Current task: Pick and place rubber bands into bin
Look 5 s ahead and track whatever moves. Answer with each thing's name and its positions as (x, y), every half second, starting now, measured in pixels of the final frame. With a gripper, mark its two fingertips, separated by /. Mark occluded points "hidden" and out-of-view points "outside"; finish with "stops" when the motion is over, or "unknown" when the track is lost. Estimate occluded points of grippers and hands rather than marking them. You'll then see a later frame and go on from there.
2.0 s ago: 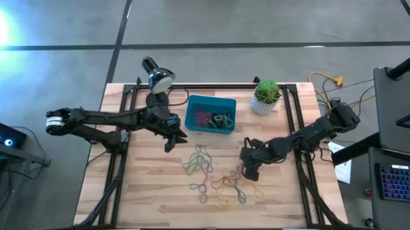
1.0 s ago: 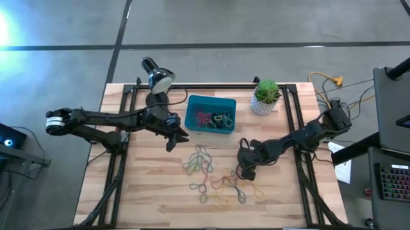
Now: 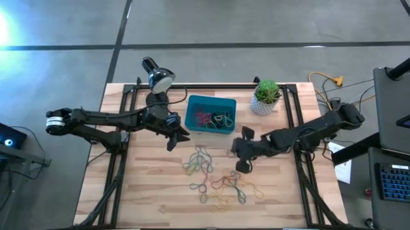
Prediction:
dark blue rubber band: (234, 154) (232, 130) (227, 122) (216, 120) stops
robot's left gripper: (190, 135)/(190, 139) (190, 134)/(191, 138) (190, 133)/(191, 137) (191, 132)/(192, 135) (191, 131)/(192, 135) (188, 140)/(188, 144) (185, 144)/(185, 148) (190, 154)/(189, 158) (199, 160)/(199, 164) (197, 157)/(199, 160) (198, 157)/(199, 160)
robot's right gripper: (231, 151)/(231, 151) (225, 116)/(225, 116) (226, 101)/(226, 101) (221, 105)/(221, 105) (220, 105)/(221, 104) (216, 121)/(217, 117) (220, 146)/(219, 142) (227, 156)/(227, 152) (233, 160)/(233, 156) (236, 159)/(237, 156) (236, 158)/(236, 155)

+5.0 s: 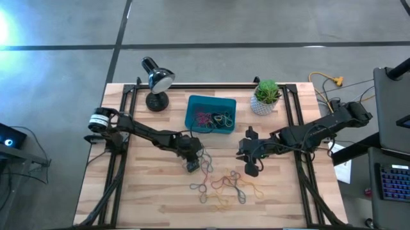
robot's left gripper: (198, 157)/(199, 160) (197, 158)/(198, 159) (200, 157)/(200, 157) (195, 156)/(195, 157) (189, 156)/(190, 160) (189, 154)/(190, 157) (185, 152)/(185, 152) (182, 145)/(182, 145) (181, 152)/(182, 157) (182, 153)/(183, 158) (181, 160)/(181, 160)

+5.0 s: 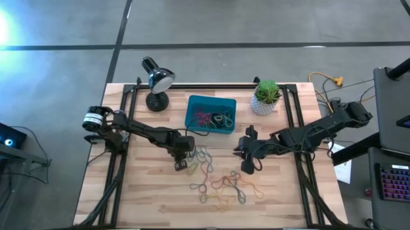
robot's left gripper: (181, 160)/(181, 160) (185, 154)/(185, 154) (185, 147)/(185, 147) (189, 157)/(189, 157) (193, 157)/(193, 158) (192, 151)/(192, 155) (193, 153)/(193, 157) (192, 151)/(193, 155) (190, 151)/(191, 155) (192, 152)/(193, 155) (193, 154)/(193, 157)

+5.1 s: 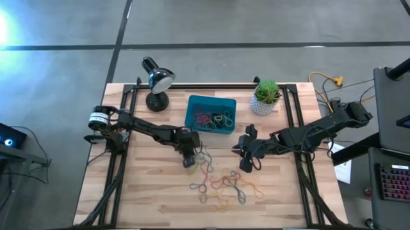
blue rubber band: (193, 160) (195, 154) (197, 131) (200, 115) stops
robot's left gripper: (193, 154)/(193, 155) (196, 150)/(196, 150) (200, 123)/(200, 123) (196, 105)/(196, 105) (196, 107)/(199, 111) (197, 129)/(198, 134) (194, 132)/(195, 137) (194, 133)/(194, 138) stops
robot's right gripper: (232, 151)/(232, 149) (232, 151)/(233, 149) (232, 150)/(232, 148) (230, 150)/(231, 148) (230, 151)/(231, 149) (235, 165)/(235, 163) (229, 175)/(229, 171) (224, 177)/(225, 173) (222, 176)/(223, 173) (223, 174)/(224, 172) (226, 183)/(226, 179)

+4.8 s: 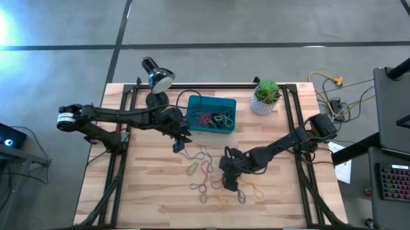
yellow rubber band: (223, 183) (223, 183) (223, 183) (223, 183) hidden hidden hidden hidden hidden hidden (218, 120)
robot's right gripper: (223, 174)/(223, 171) (224, 178)/(225, 173) (224, 176)/(225, 172) (224, 177)/(225, 175) (226, 168)/(226, 168) (220, 169)/(220, 168) (226, 166)/(226, 166) (217, 144)/(217, 144) (220, 114)/(220, 114) (220, 104)/(220, 104) (217, 111)/(218, 108)

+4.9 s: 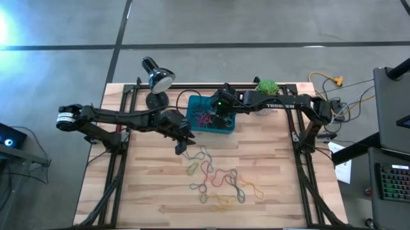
robot's left gripper: (195, 138)/(195, 142) (191, 144)/(191, 149) (186, 152)/(185, 157) (190, 154)/(188, 160) (185, 156)/(184, 161) (189, 151)/(188, 153) (189, 142)/(189, 142) (188, 132)/(188, 132) (185, 143)/(185, 144) (186, 141)/(187, 146) (185, 139)/(186, 145)
robot's right gripper: (217, 109)/(218, 108) (218, 129)/(219, 123) (221, 156)/(221, 150) (231, 156)/(233, 151) (238, 155)/(240, 151) stops

